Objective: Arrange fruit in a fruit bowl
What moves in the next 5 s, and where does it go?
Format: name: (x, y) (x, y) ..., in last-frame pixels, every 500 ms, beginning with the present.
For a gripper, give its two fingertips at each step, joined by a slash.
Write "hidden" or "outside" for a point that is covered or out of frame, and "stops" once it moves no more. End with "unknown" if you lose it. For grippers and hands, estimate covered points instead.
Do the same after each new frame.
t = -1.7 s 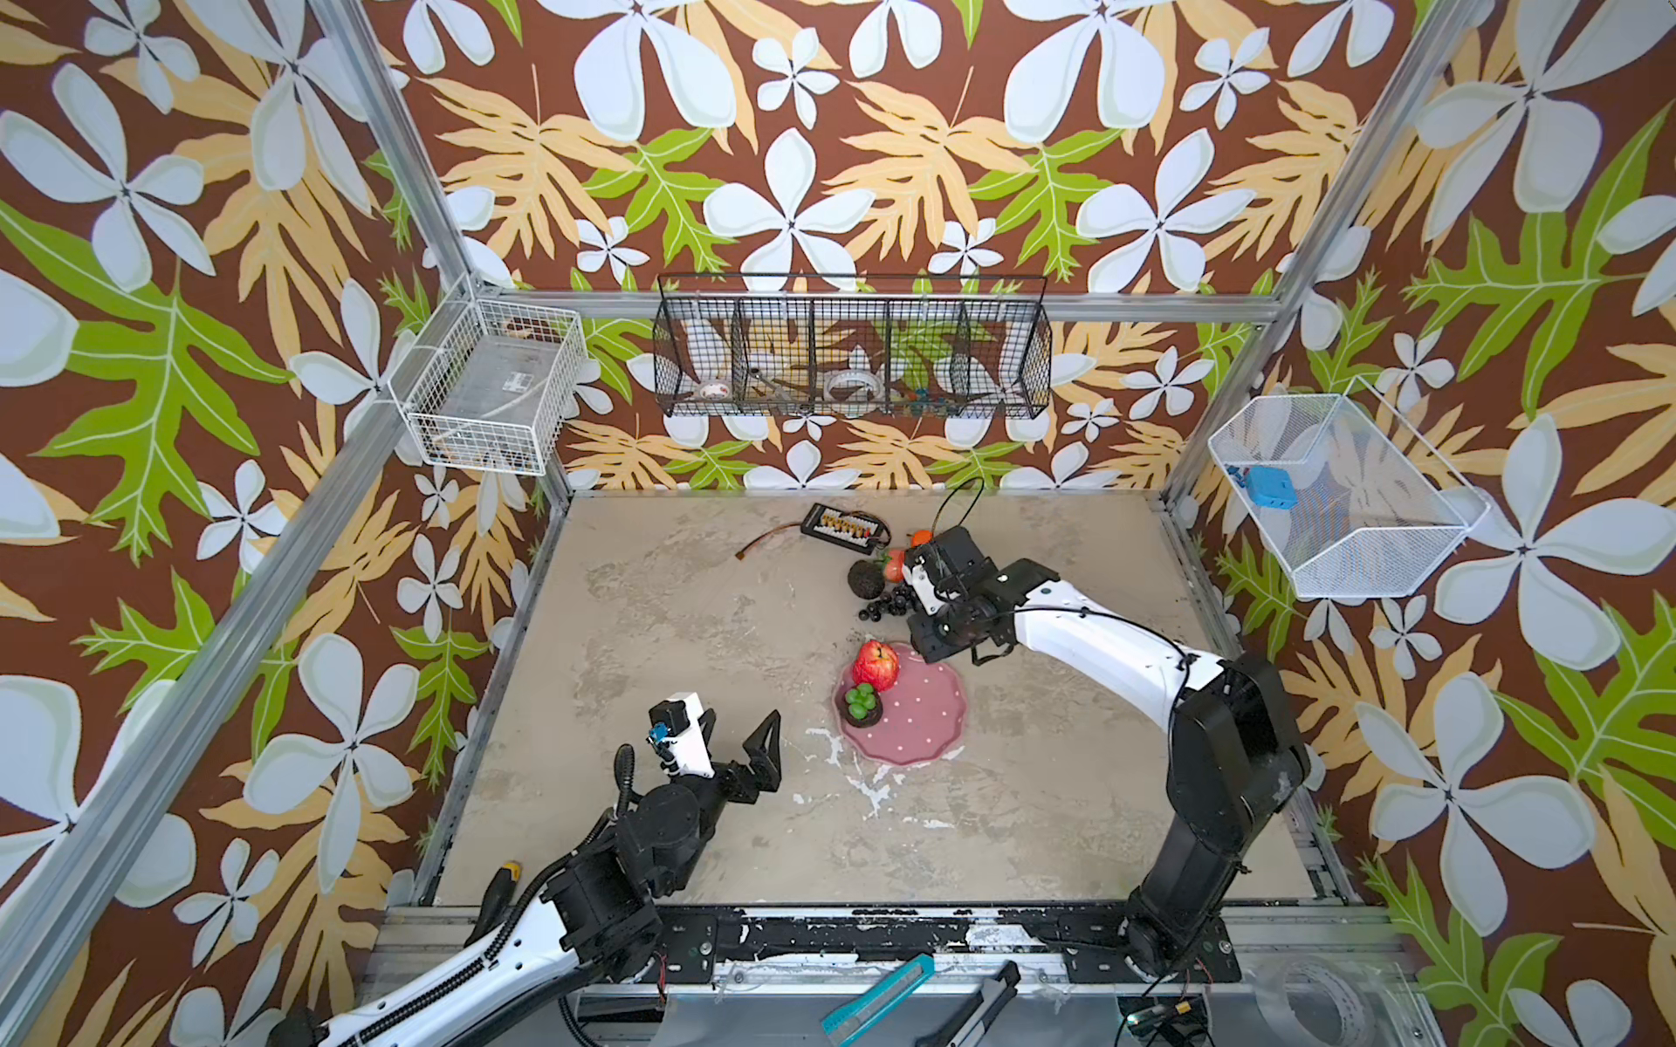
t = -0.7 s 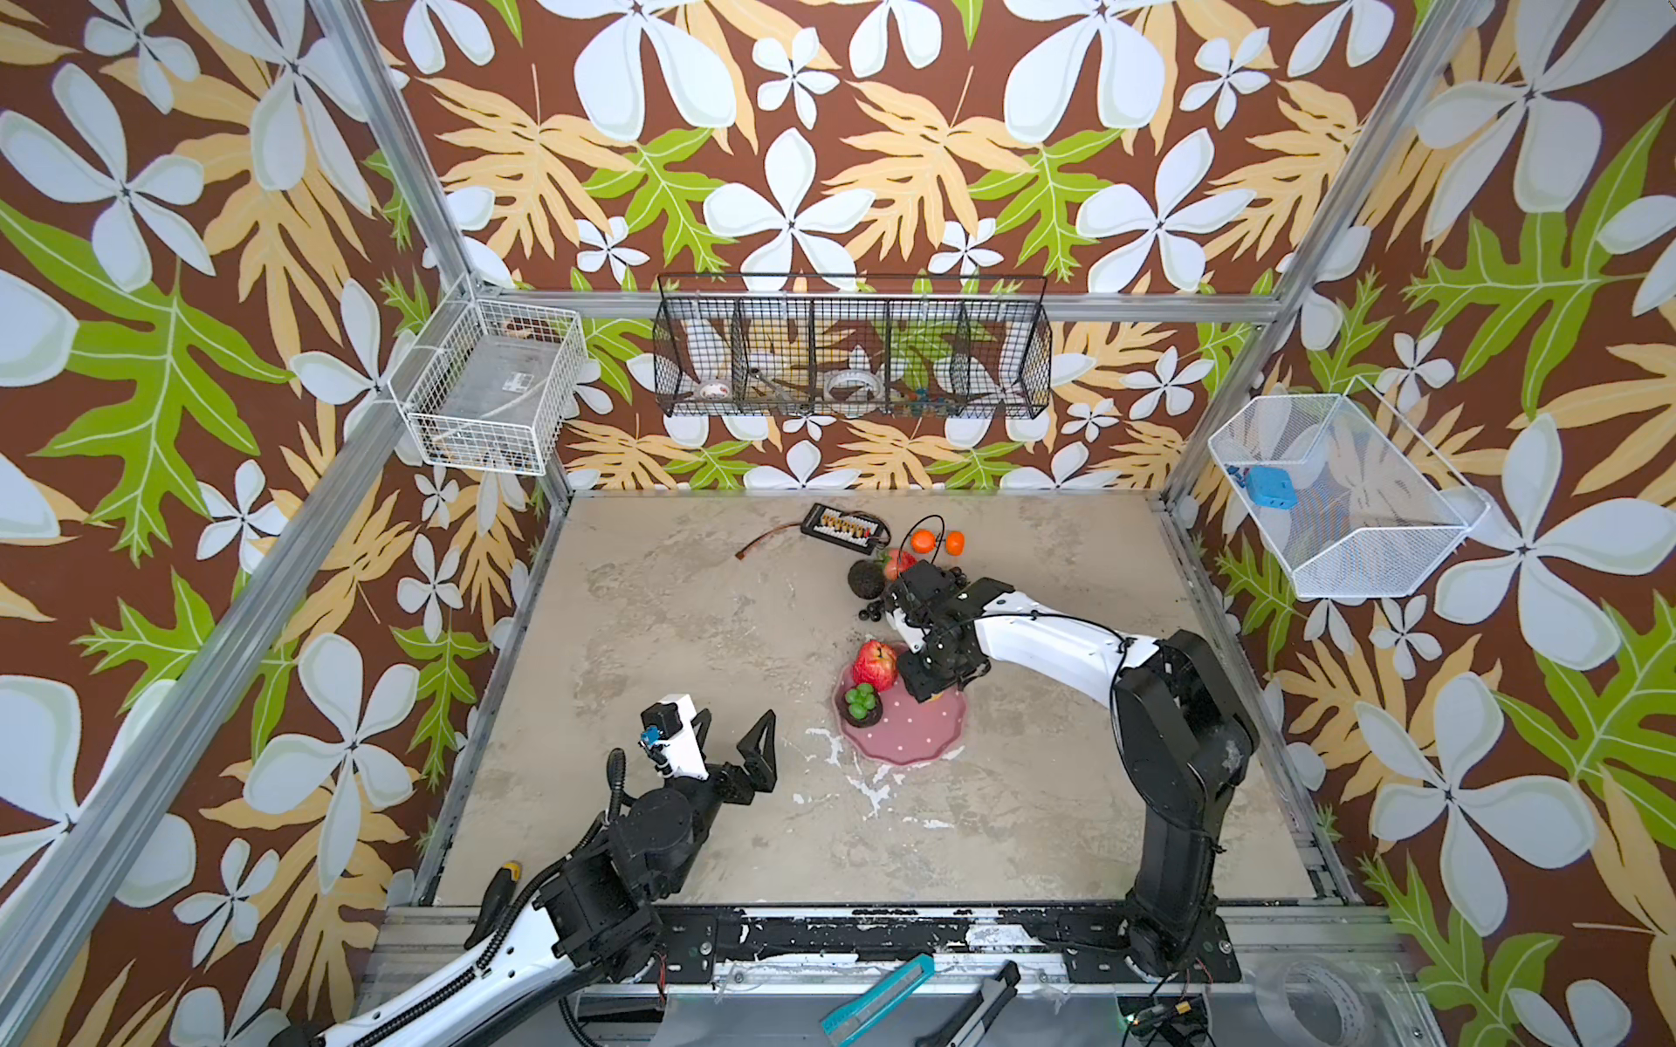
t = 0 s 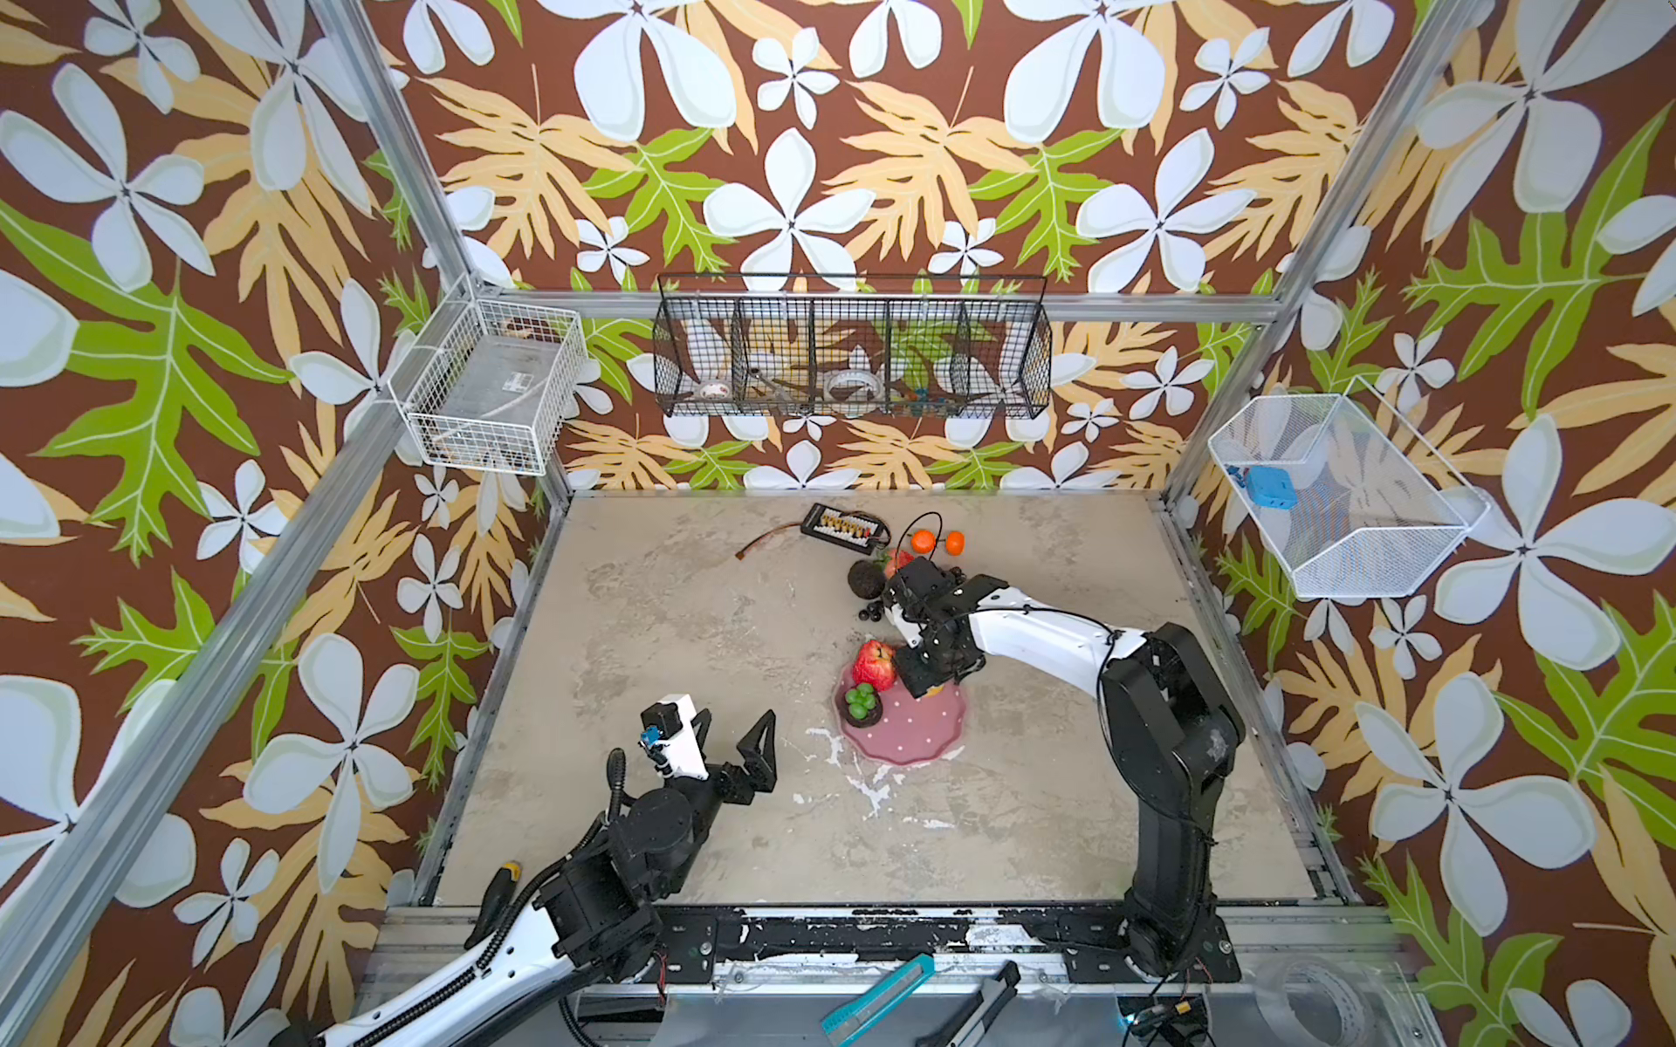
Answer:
robot's right gripper: (907, 686)/(939, 667) (906, 682)/(943, 661) (915, 674)/(959, 651) (947, 696)/(996, 676) (935, 691)/(984, 674) (930, 682)/(979, 665) (935, 687)/(987, 669) (944, 682)/(997, 665) (961, 650)/(1020, 638) (982, 588)/(1044, 587) (960, 562)/(1011, 559)

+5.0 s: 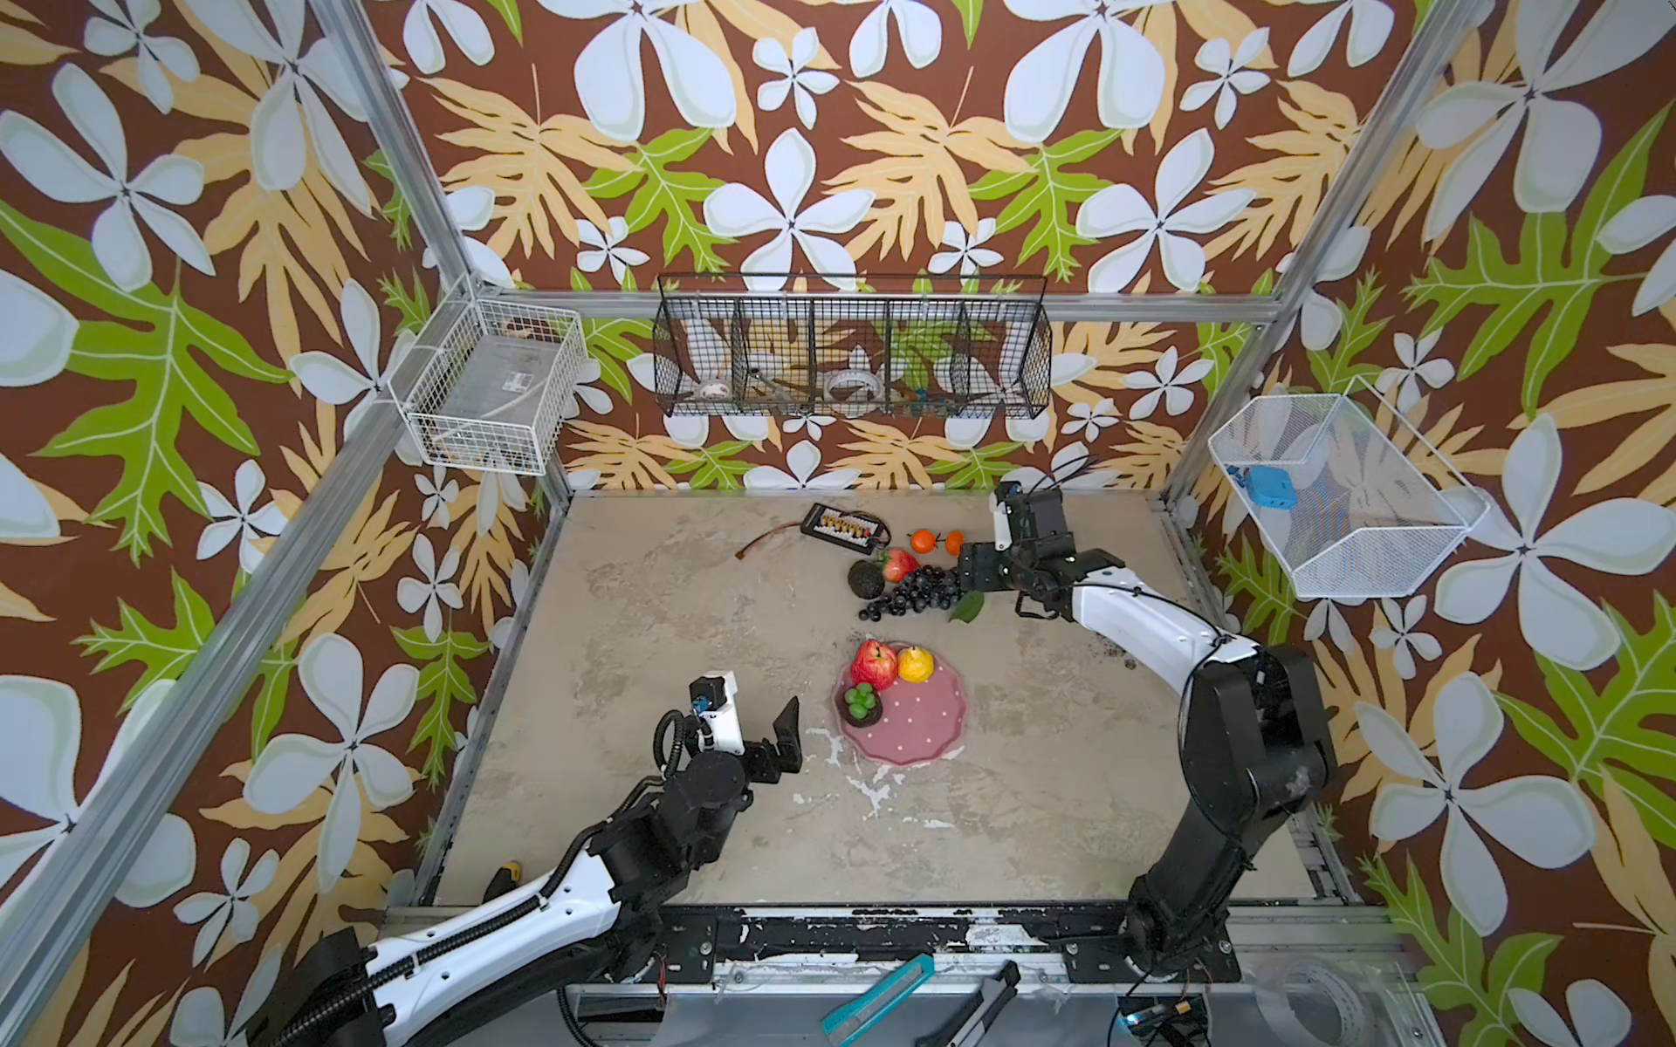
red strawberry: (898, 563) (898, 563) (898, 563) (898, 563) (898, 563) hidden hidden hidden (901, 542) (898, 565) (893, 624)
robot's left gripper: (727, 698)/(795, 701) (728, 699)/(796, 702) (731, 698)/(799, 701) (731, 698)/(799, 701) (732, 697)/(799, 701) (732, 698)/(800, 702) (732, 698)/(800, 703) (733, 699)/(801, 703) (735, 698)/(802, 703) (751, 695)/(818, 703) (790, 653)/(836, 654)
robot's right gripper: (960, 562)/(1011, 559) (940, 539)/(974, 533) (930, 526)/(949, 521) (903, 542)/(930, 532) (900, 567)/(927, 544) (889, 572)/(914, 542) (888, 575)/(911, 547) (887, 571)/(905, 549) (888, 552)/(906, 531) (889, 568)/(908, 548) (883, 646)/(905, 621)

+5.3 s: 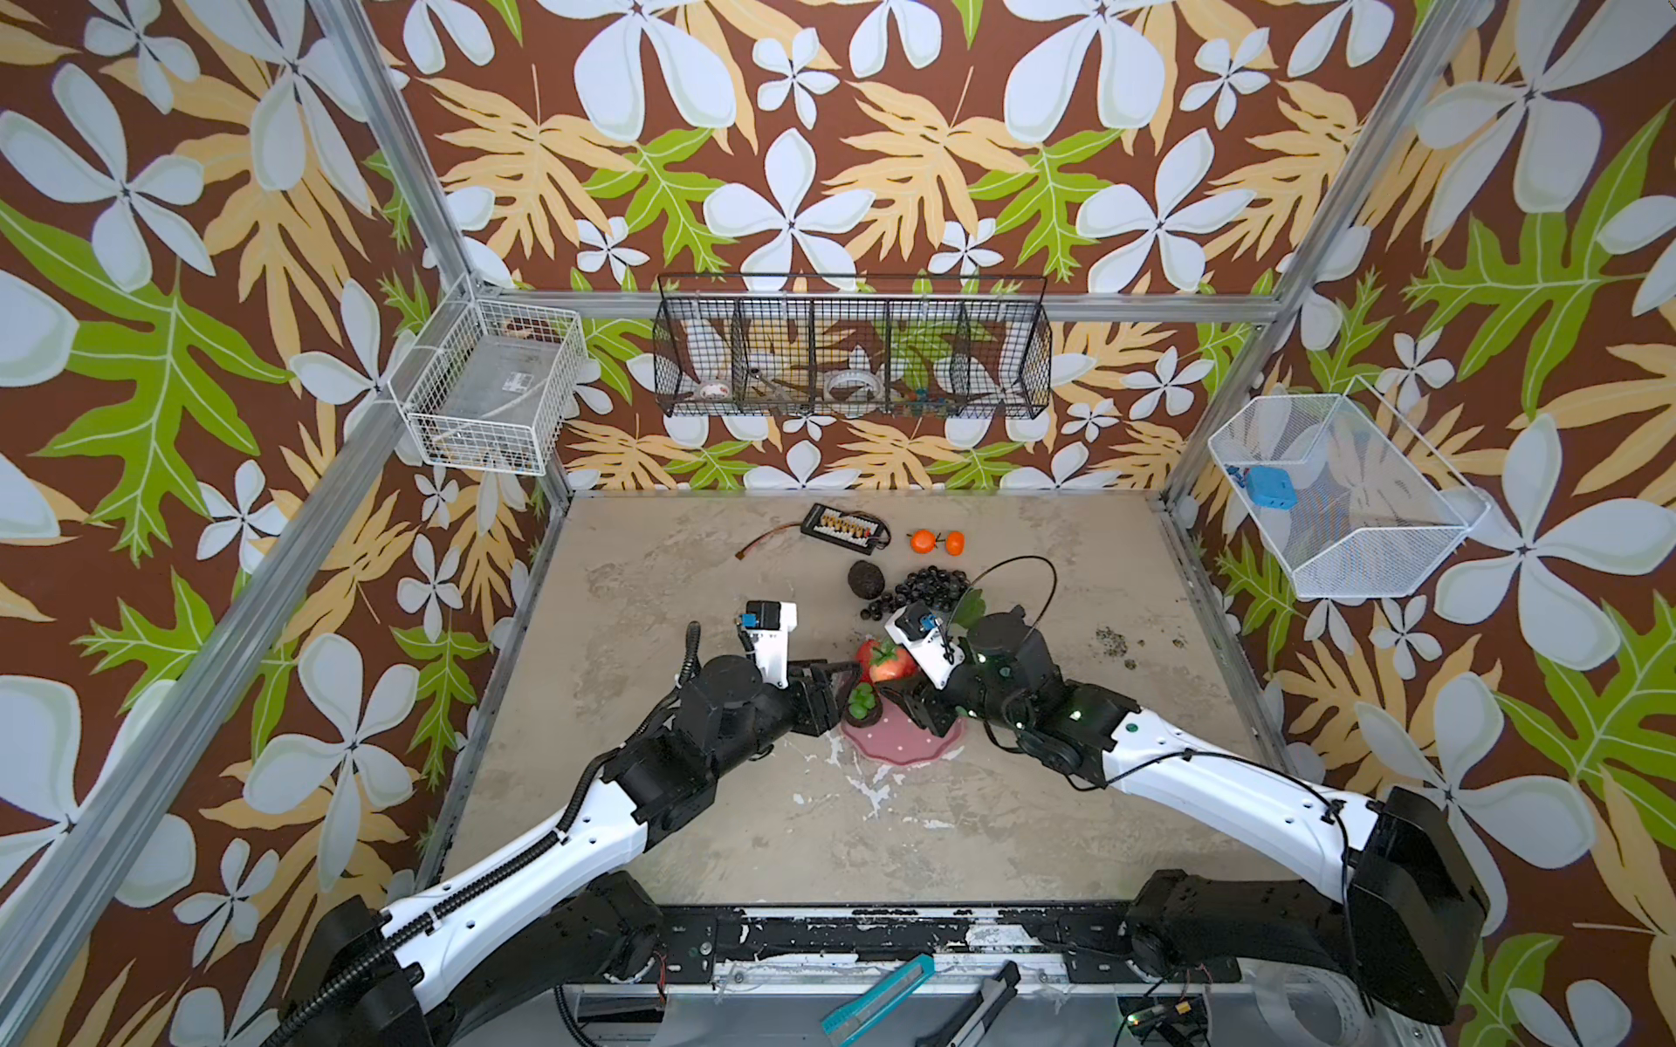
red strawberry: (890, 667) (871, 696) (863, 705) (858, 707) (856, 710) (857, 711) (884, 707) (948, 701) stops
robot's left gripper: (827, 663)/(859, 666) (841, 680)/(857, 681) (838, 680)/(849, 681) (841, 685)/(850, 685) (845, 686)/(849, 686) (844, 683)/(848, 683) (891, 683)/(894, 683) (950, 670)/(954, 671) (958, 658)/(962, 658) stops
robot's right gripper: (878, 685)/(899, 657) (857, 715)/(878, 684) (851, 723)/(871, 692) (847, 726)/(867, 694) (844, 728)/(865, 695) (854, 728)/(891, 677) (972, 678)/(1037, 661) (1025, 689)/(1087, 693) (1019, 698)/(1081, 700) stops

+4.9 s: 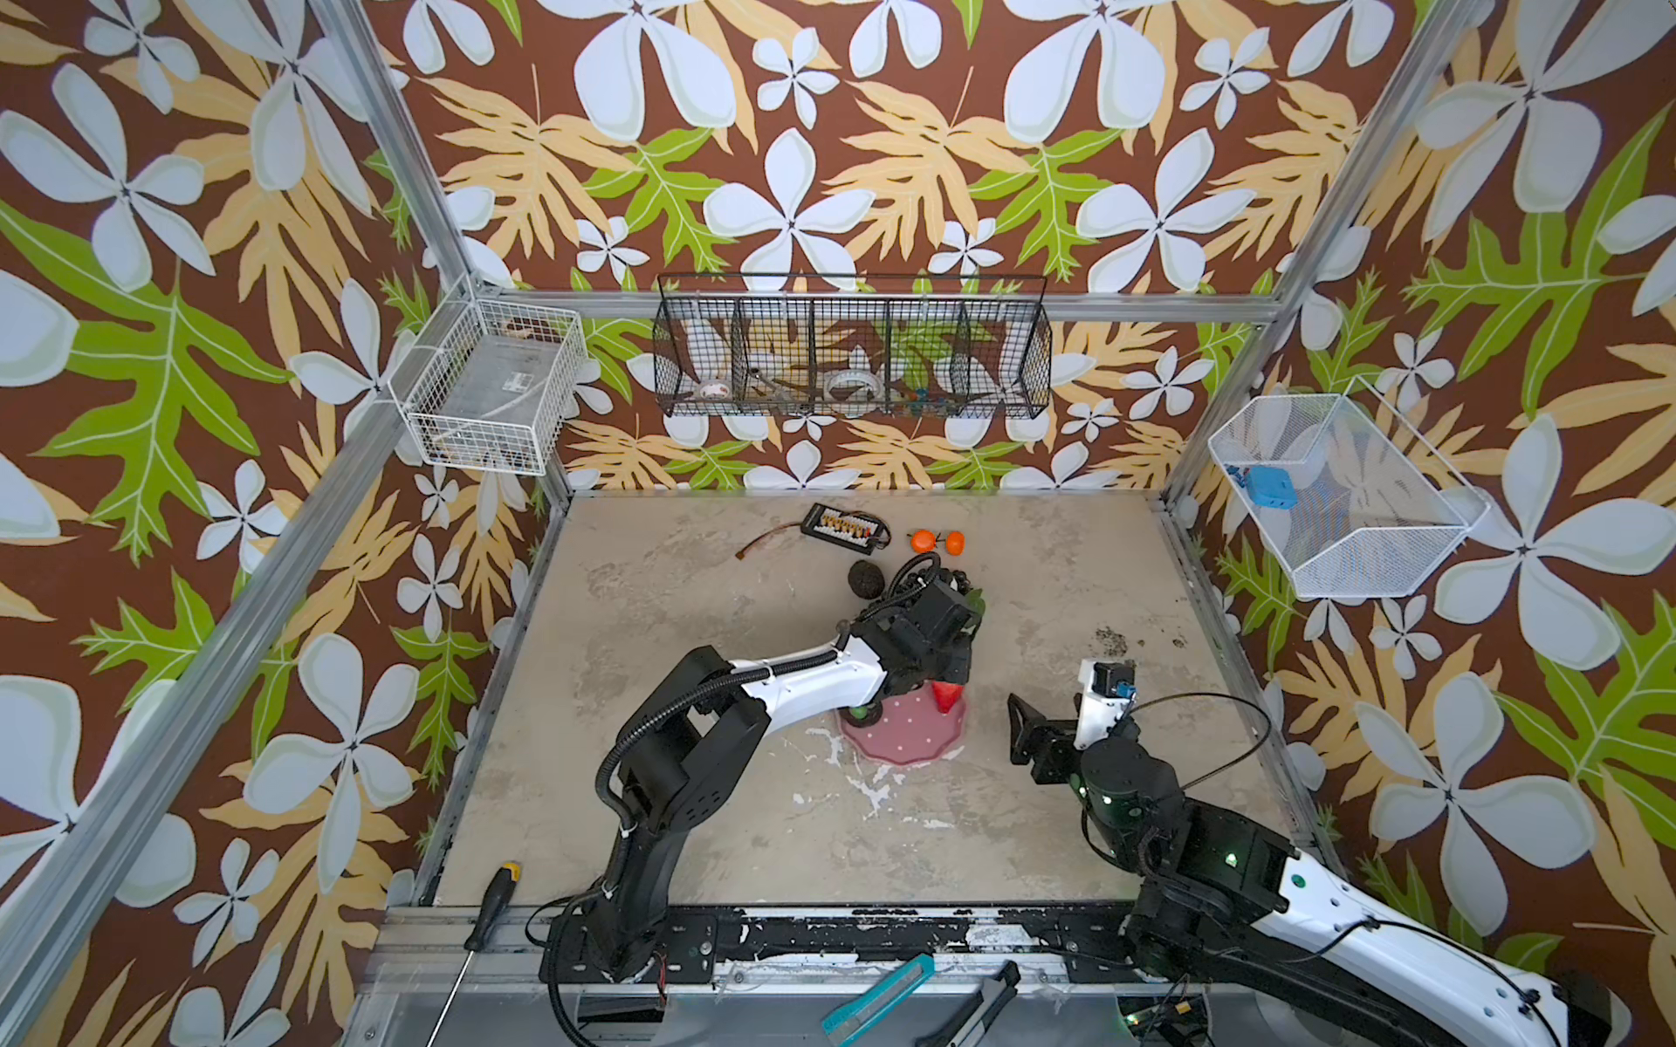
dark avocado: (867, 578) (867, 578) hidden (867, 578) (867, 578) (867, 578) (867, 578) (867, 577) (865, 565) (882, 585) (914, 652)
robot's left gripper: (952, 651)/(961, 652) (949, 649)/(964, 651) (887, 631)/(918, 633) (748, 693)/(793, 689) (731, 712)/(783, 711) stops
robot's right gripper: (1009, 699)/(1071, 698) (1006, 698)/(1067, 696) (1009, 648)/(1081, 649) (921, 603)/(983, 585) (868, 573)/(919, 554) (850, 581)/(893, 562) (847, 587)/(883, 571) (844, 584)/(872, 571) (846, 578)/(871, 565) (867, 583)/(893, 570) (900, 658)/(929, 641)

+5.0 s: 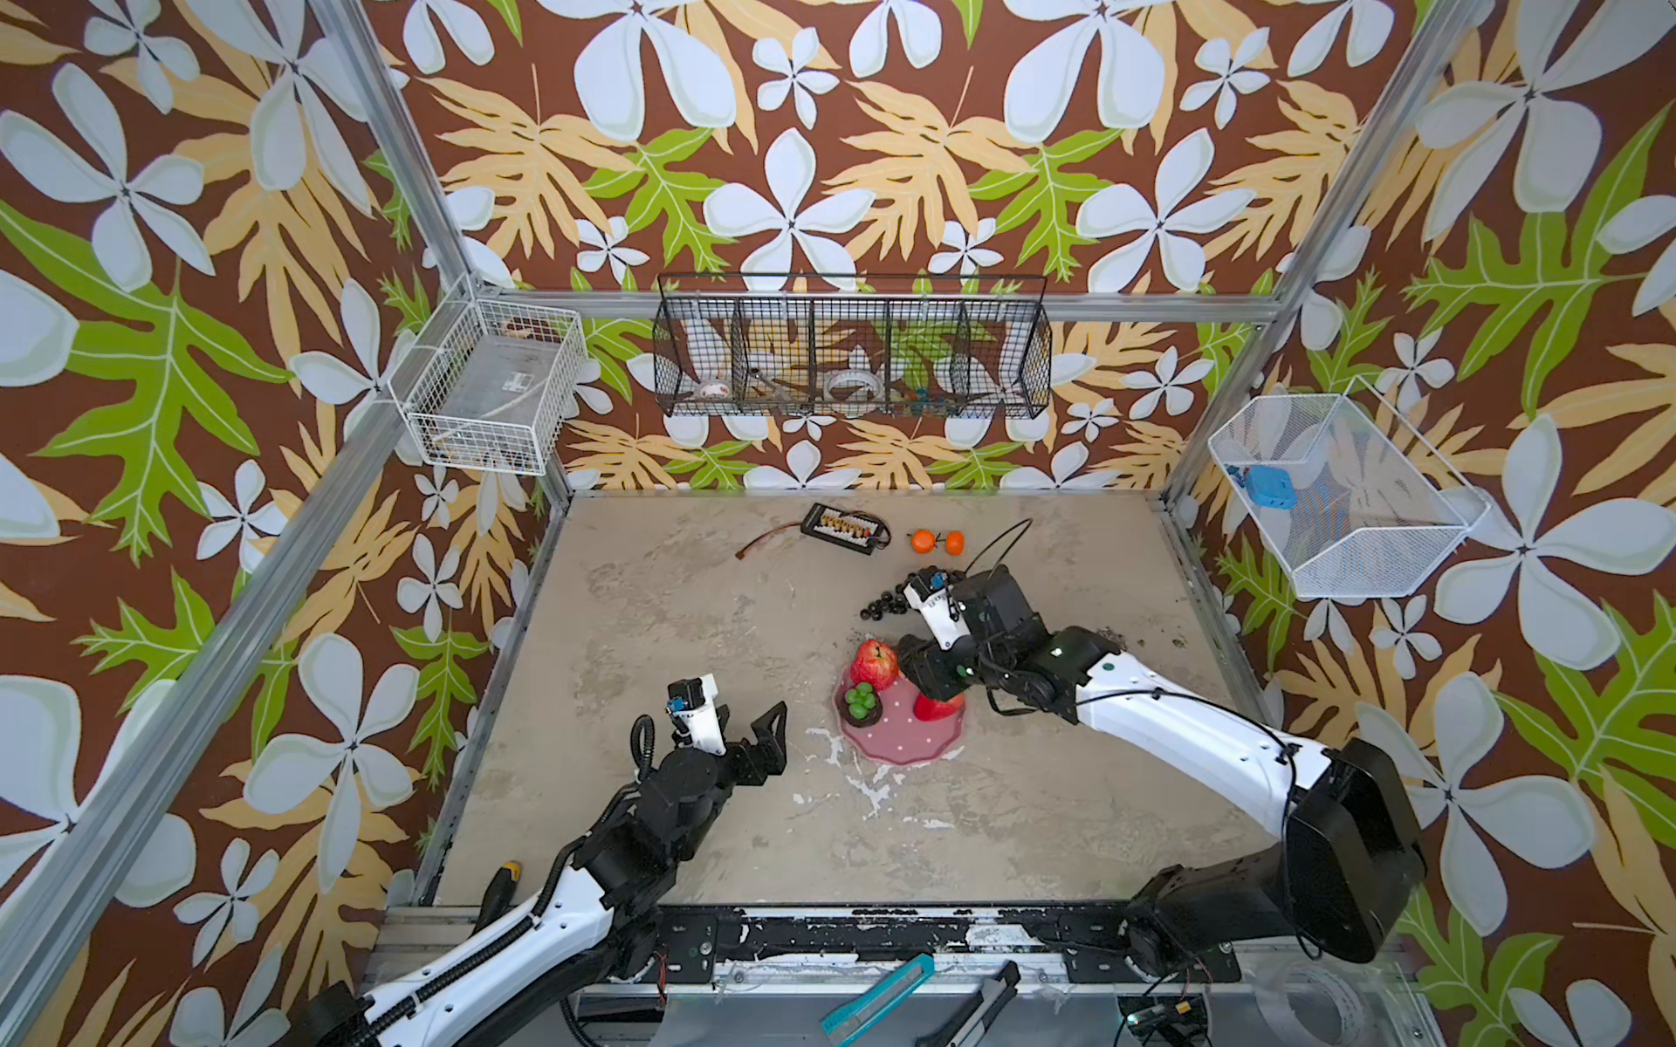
dark avocado: (917, 657) (914, 683) (912, 709) stops
robot's right gripper: (901, 665)/(930, 648) (910, 714)/(939, 698) (899, 725)/(928, 710) (894, 715)/(923, 701) (885, 717)/(914, 702) (882, 714)/(917, 697) (893, 713)/(929, 694) (931, 626)/(974, 613) (944, 554)/(979, 548) (935, 536)/(959, 531) (930, 531)/(945, 527)

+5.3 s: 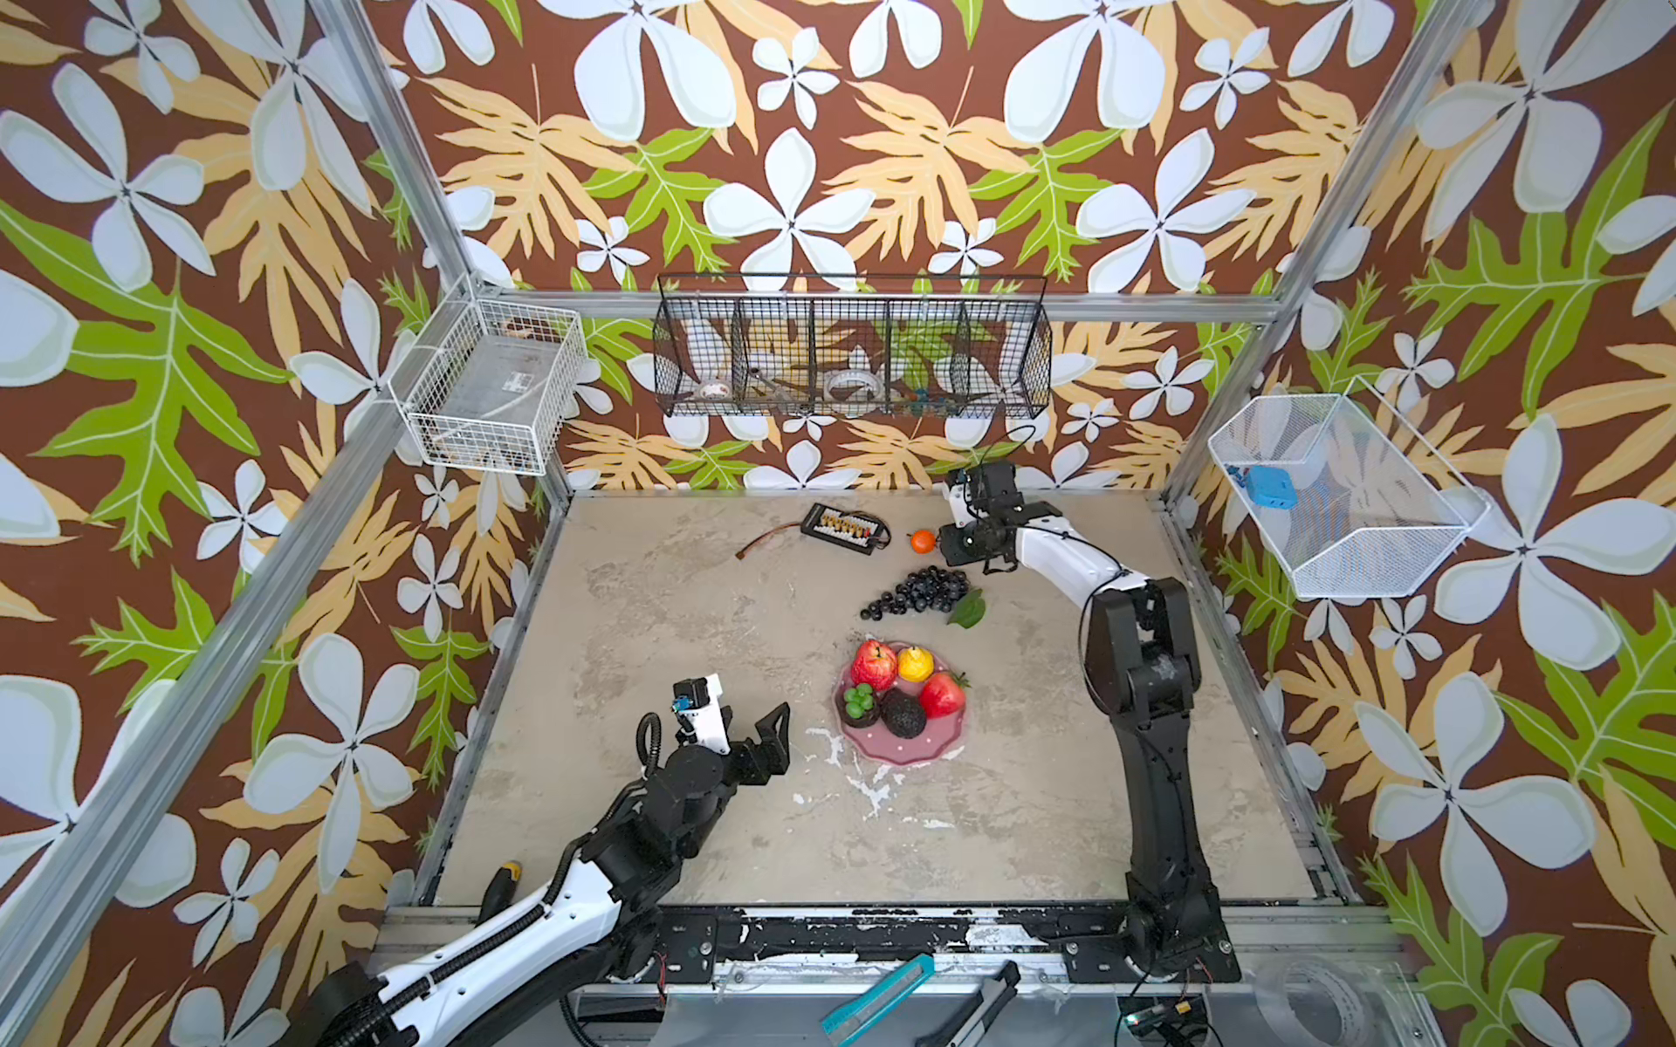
robot's right gripper: (940, 548)/(958, 544) (972, 590)/(995, 588) (968, 596)/(990, 594) (961, 598)/(978, 597) (957, 599)/(967, 598) (959, 597)/(964, 597) (961, 606)/(970, 606) (953, 600)/(961, 600) (959, 589)/(960, 589) (964, 581)/(966, 580) (967, 568)/(969, 567)

